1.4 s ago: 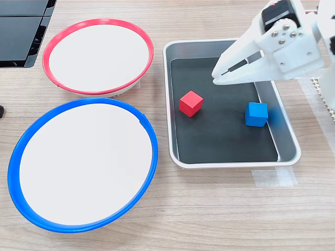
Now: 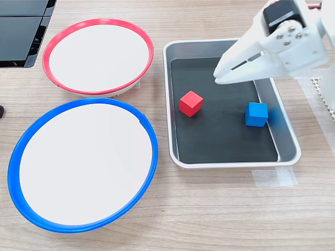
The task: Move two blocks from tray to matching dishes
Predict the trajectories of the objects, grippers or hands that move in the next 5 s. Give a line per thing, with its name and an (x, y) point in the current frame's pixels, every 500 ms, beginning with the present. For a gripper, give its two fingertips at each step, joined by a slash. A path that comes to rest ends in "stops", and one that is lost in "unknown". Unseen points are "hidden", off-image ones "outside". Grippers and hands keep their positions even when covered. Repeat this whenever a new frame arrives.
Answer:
blue cube: (256, 115) (256, 115) (256, 112) (190, 134) (108, 161) (92, 167) stops
red cube: (191, 104) (191, 104) (191, 104) (191, 104) (191, 104) (191, 104) (163, 89) (117, 66) (82, 48) (91, 55) (100, 61)
white robot gripper: (215, 76)/(216, 82) (242, 105)/(244, 85) (251, 119)/(251, 98) (189, 127)/(192, 113) (112, 136)/(117, 128) (159, 118)/(163, 107) (160, 93)/(169, 82) (109, 67)/(130, 60) (80, 47)/(108, 45) (142, 56)/(157, 58) (204, 65)/(205, 72)

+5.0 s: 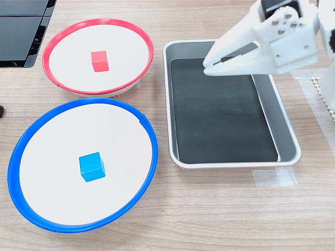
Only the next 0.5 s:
white robot gripper: (204, 65)/(205, 72) (210, 74)/(212, 81)

